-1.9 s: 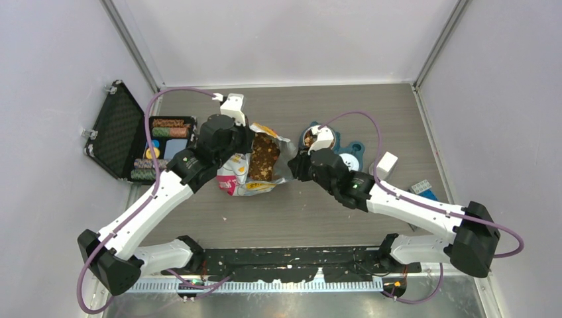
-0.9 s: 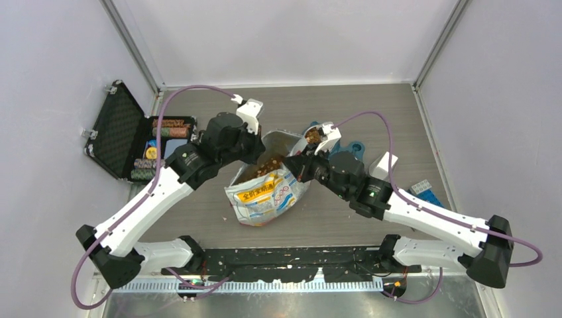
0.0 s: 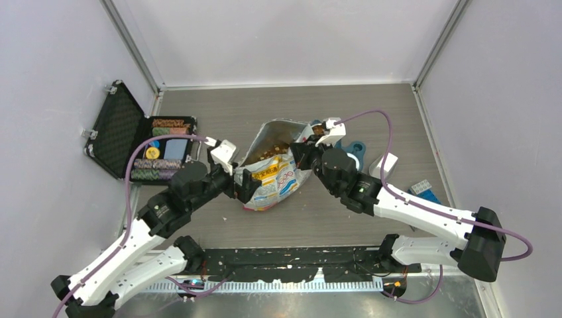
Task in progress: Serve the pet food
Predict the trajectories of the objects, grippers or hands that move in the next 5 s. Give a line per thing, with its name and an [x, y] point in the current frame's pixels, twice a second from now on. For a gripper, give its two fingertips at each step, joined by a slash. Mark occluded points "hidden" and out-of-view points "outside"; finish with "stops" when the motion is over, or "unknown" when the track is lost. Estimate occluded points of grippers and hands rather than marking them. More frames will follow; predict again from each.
printed pet food bag: [276, 166] [279, 169] [280, 175] [278, 177] [277, 180] [272, 182] [262, 191] [270, 190] [271, 187] [274, 188] [274, 190]
robot's left gripper: [239, 165]/[262, 181] [257, 171]/[258, 172] [255, 179]/[255, 180] [253, 183]/[253, 184] [253, 186]/[253, 186] [251, 186]/[251, 187] [223, 189]/[224, 189] [221, 167]/[245, 179] [253, 161]/[269, 186] [263, 171]/[267, 179] [259, 181]/[259, 181]
robot's right gripper: [293, 143]/[293, 143] [293, 141]/[296, 141] [311, 139]/[327, 110] [319, 169]/[312, 141] [322, 163]/[317, 135] [303, 153]/[303, 152] [292, 166]/[292, 165] [302, 162]/[302, 162] [303, 155]/[303, 155] [305, 156]/[305, 156] [309, 165]/[309, 152]

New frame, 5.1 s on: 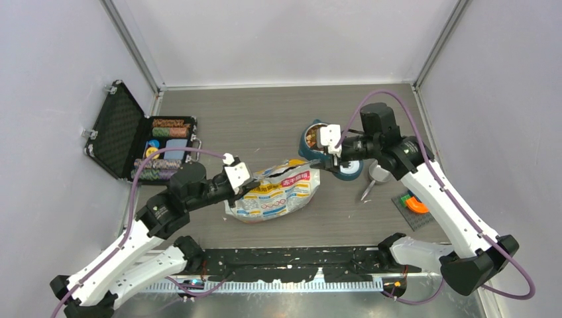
printed pet food bag: [274, 191] [273, 191] [271, 193] [270, 193] [270, 193] [268, 193] [265, 193] [265, 192] [264, 190] stops
robot's left gripper: [259, 181]/[260, 182] [263, 183]/[263, 183] [256, 184]/[256, 184] [265, 160]/[277, 189] [289, 173]/[290, 176] [284, 169]/[284, 170] [282, 173]/[282, 173] [283, 173]/[283, 173] [275, 164]/[275, 164] [267, 163]/[267, 164] [230, 167]/[246, 171]
robot's right gripper: [310, 167]/[309, 150] [298, 184]/[292, 160] [292, 176]/[292, 176] [293, 175]/[293, 174] [292, 174]/[292, 173] [290, 169]/[290, 169] [296, 169]/[295, 156] [294, 173]/[293, 163] [290, 160]/[290, 160] [288, 156]/[288, 156] [292, 154]/[292, 154]

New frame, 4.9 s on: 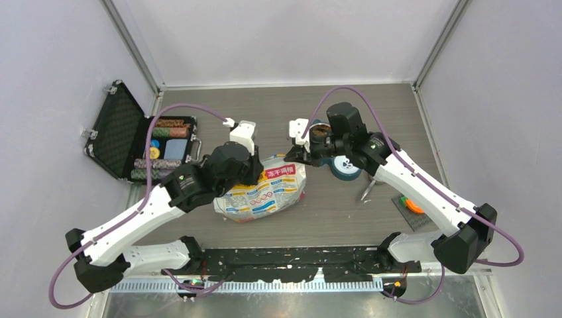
printed pet food bag: [261, 189] [269, 185] [273, 184] [272, 185] [274, 186] [275, 188] [281, 190] [289, 191] [286, 196] stops
robot's left gripper: [256, 165]/[260, 166] [213, 180]/[233, 187] [225, 169]/[242, 177] [243, 172]/[244, 172] [233, 165]/[245, 173] [225, 172]/[248, 190] [236, 168]/[257, 190] [262, 186]/[262, 187] [258, 185]/[258, 186] stops
robot's right gripper: [287, 157]/[287, 156] [302, 154]/[302, 154] [296, 163]/[294, 145] [271, 176]/[266, 155] [274, 168]/[270, 150] [280, 164]/[280, 163] [290, 173]/[290, 173] [297, 170]/[297, 169] [295, 170]/[291, 158] [268, 187]/[260, 168] [254, 179]/[254, 179]

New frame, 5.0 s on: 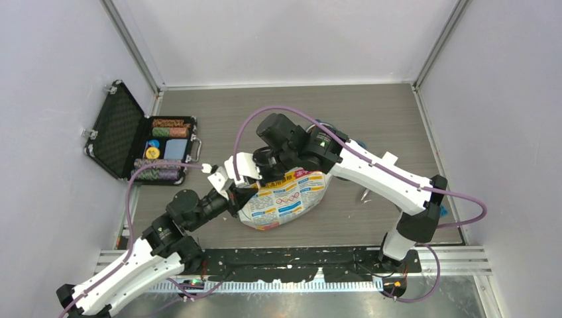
robot's left gripper: [256, 186]/[257, 187] [254, 180]/[255, 181] [251, 180]/[252, 181] [249, 180]/[250, 181] [240, 175]/[241, 175] [236, 174]/[237, 175] [226, 164]/[249, 184] [253, 168]/[269, 192] [260, 179]/[261, 180] [254, 180]/[255, 181] [253, 183]/[253, 184]
robot's right gripper: [254, 179]/[254, 178] [254, 181]/[254, 181] [260, 188]/[257, 178] [260, 182]/[260, 181] [258, 174]/[257, 174] [259, 173]/[259, 173] [276, 172]/[276, 172] [279, 175]/[279, 175] [282, 177]/[279, 166] stops

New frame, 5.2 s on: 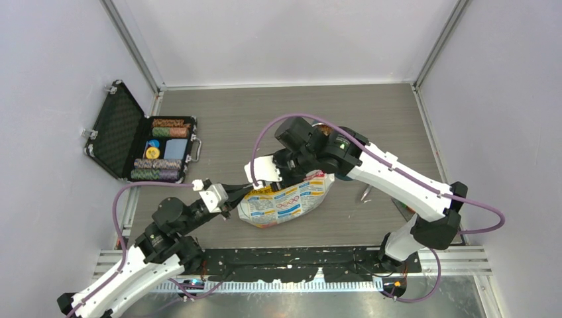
robot's left gripper: [253, 184]/[253, 185] [252, 183]/[252, 184] [240, 174]/[240, 175] [238, 177]/[238, 177] [235, 176]/[236, 176] [236, 176]/[236, 177] [233, 152]/[257, 175] [269, 149]/[282, 182] [292, 153]/[297, 187] [296, 154]/[300, 181] [303, 171]/[303, 172]
robot's right gripper: [280, 180]/[275, 168] [272, 178]/[272, 177] [265, 166]/[265, 166] [270, 166]/[270, 166] [313, 151]/[313, 150] [313, 150]/[313, 150] [324, 159]/[324, 159] [311, 155]/[311, 155] [312, 155]/[312, 155] [315, 159]/[316, 158] [317, 160]/[317, 159]

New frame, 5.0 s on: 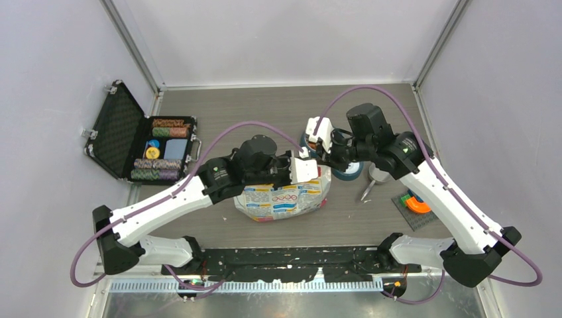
robot's left gripper: [303, 172]/[303, 173] [300, 166]/[300, 167] [298, 168]/[298, 169] [296, 172]/[296, 172] [296, 171]/[296, 172] [295, 170]/[295, 171] [295, 170]/[295, 171] [290, 148]/[301, 180] [304, 164]/[306, 173] [304, 168]/[304, 168] [292, 162]/[293, 163]
robot's right gripper: [317, 160]/[317, 159] [325, 158]/[329, 142] [324, 168]/[339, 143] [312, 171]/[319, 147] [308, 171]/[311, 156] [307, 172]/[309, 158] [308, 169]/[309, 160] [307, 169]/[307, 168] [308, 170]/[308, 169] [314, 167]/[314, 166] [317, 163]/[318, 162]

